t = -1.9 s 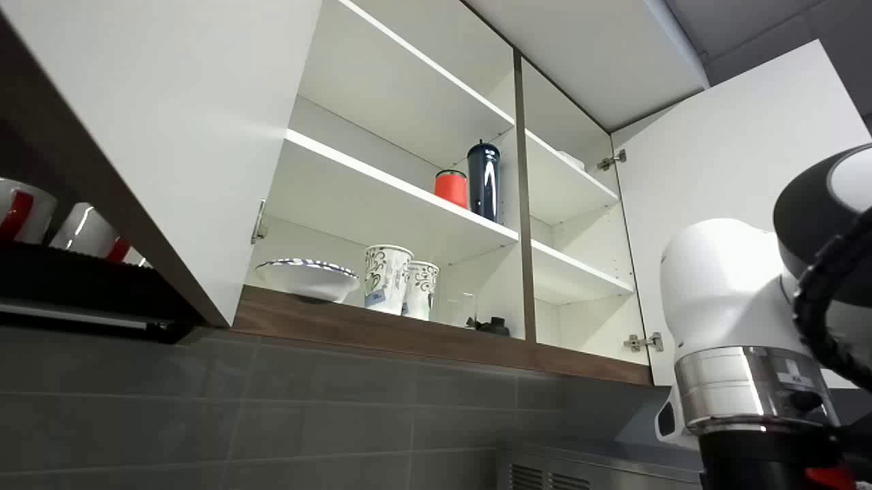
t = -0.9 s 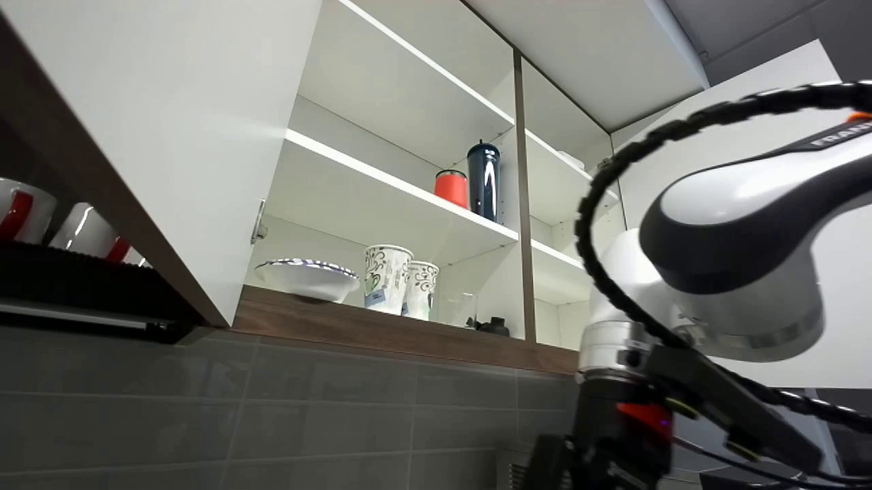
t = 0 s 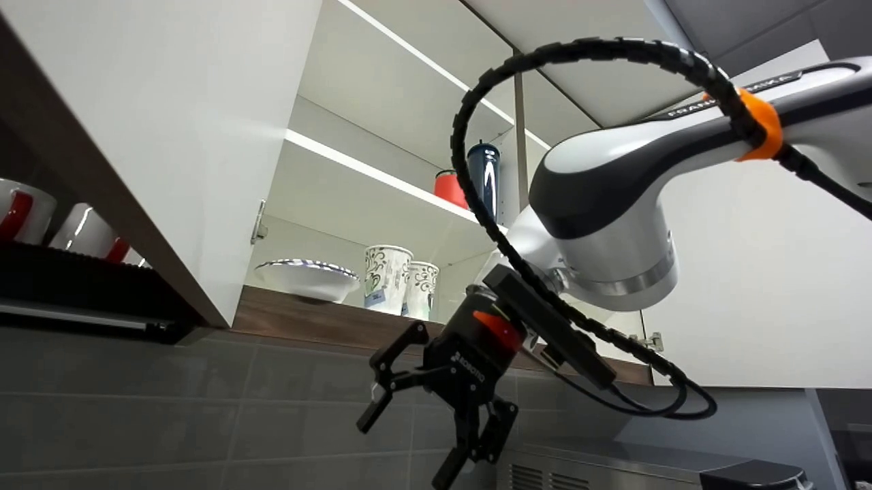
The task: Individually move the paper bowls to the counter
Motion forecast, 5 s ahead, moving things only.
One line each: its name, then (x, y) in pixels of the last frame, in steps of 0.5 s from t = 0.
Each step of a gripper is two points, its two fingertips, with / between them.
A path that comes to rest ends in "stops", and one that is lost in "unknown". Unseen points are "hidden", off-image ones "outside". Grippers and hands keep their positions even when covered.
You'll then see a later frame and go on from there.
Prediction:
gripper: (435, 489)/(364, 434) (416, 308)/(363, 260) (396, 262)/(348, 221) (375, 261)/(328, 221) (387, 263)/(337, 226) (392, 272)/(342, 238) (389, 281)/(342, 248) (361, 280)/(340, 264) (357, 279)/(339, 265) (363, 279)/(352, 271) (368, 283)/(346, 268)

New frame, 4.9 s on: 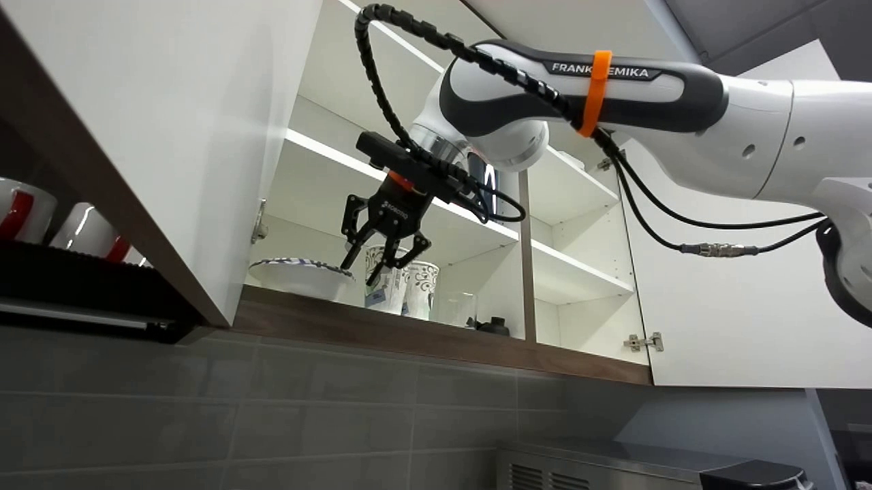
blue patterned paper bowl: (301, 276) (300, 276) (300, 275) (299, 276) (296, 273) (294, 263) (298, 247) (309, 226) (319, 203) (336, 204) (367, 247)
gripper: (370, 283)/(347, 268) (358, 278)/(347, 272) (352, 273)/(351, 272) (352, 270)/(351, 269) (346, 265)/(345, 264) (336, 252)/(335, 251) (342, 238)/(341, 237) (351, 215)/(351, 214) (366, 194)/(365, 193) (386, 185)/(385, 184) (425, 205)/(424, 203)

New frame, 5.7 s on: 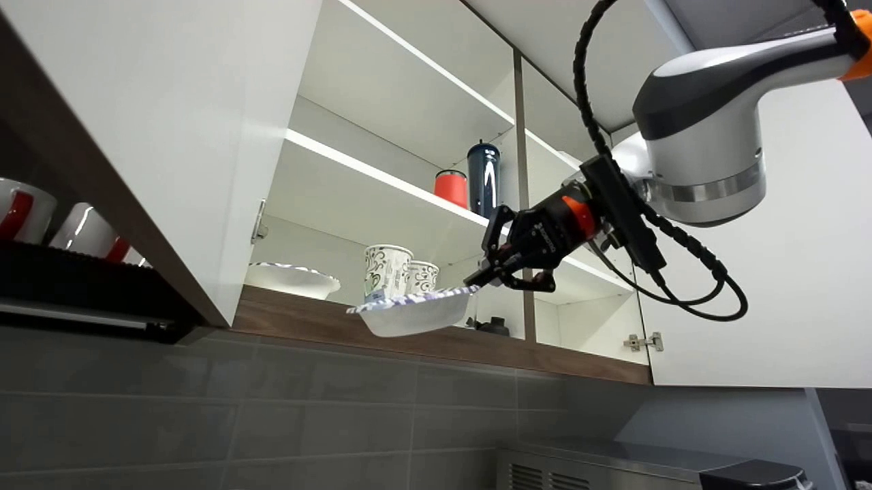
blue patterned paper bowl: (413, 312) (419, 323) (421, 328) (455, 451) hidden hidden hidden hidden hidden hidden hidden
gripper: (468, 288)/(467, 287) (475, 303)/(474, 301) (475, 304)/(474, 303) (502, 415)/(501, 414) outside outside outside outside outside outside outside

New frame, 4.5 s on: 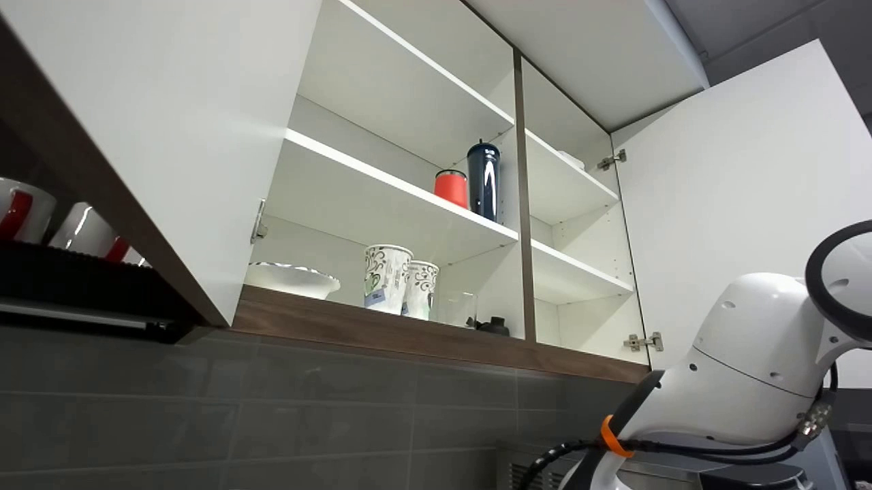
gripper: outside outside outside outside outside outside outside outside outside/(434, 475) (460, 431)/(429, 401) (440, 399)/(397, 359)

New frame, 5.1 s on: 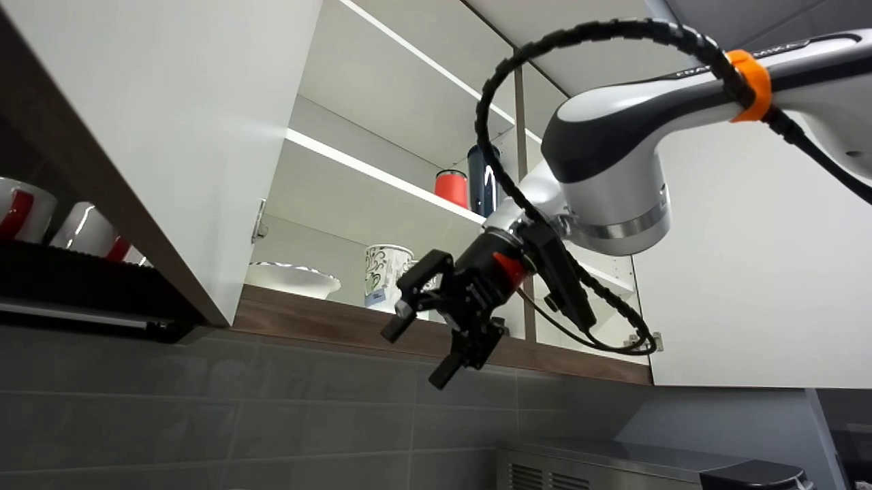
blue patterned paper bowl: (292, 282) (292, 282) (292, 282) (291, 282) (290, 281) (288, 278) (292, 271) (300, 270) (319, 271) (333, 280) (361, 359)
gripper: (433, 385)/(389, 343) (401, 302)/(352, 249) (385, 284)/(337, 237) (370, 284)/(324, 240) (351, 288)/(310, 249) (326, 286)/(310, 270) (325, 284)/(324, 283) (337, 280)/(336, 279) (361, 283)/(360, 282) (381, 293)/(380, 291) (416, 361)/(415, 360)

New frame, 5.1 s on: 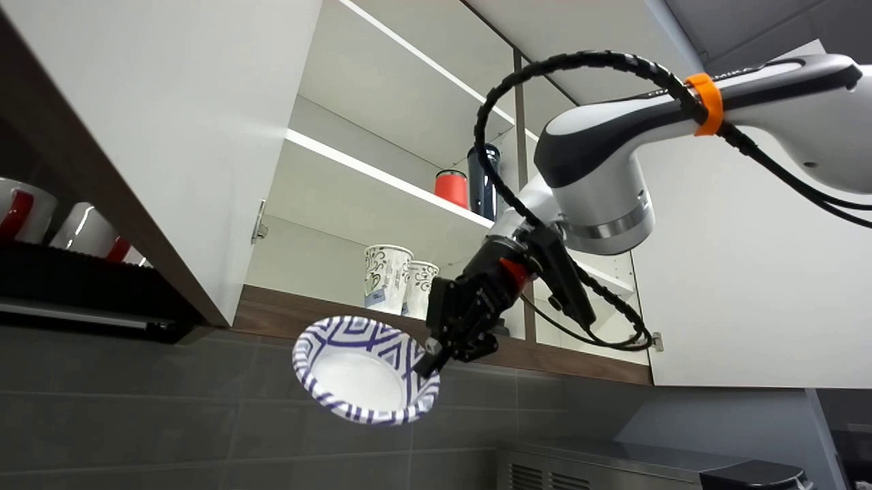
blue patterned paper bowl: (365, 370) (407, 480) hidden hidden hidden hidden hidden hidden hidden hidden hidden
gripper: (423, 377)/(422, 376) outside outside outside outside outside outside outside outside outside outside

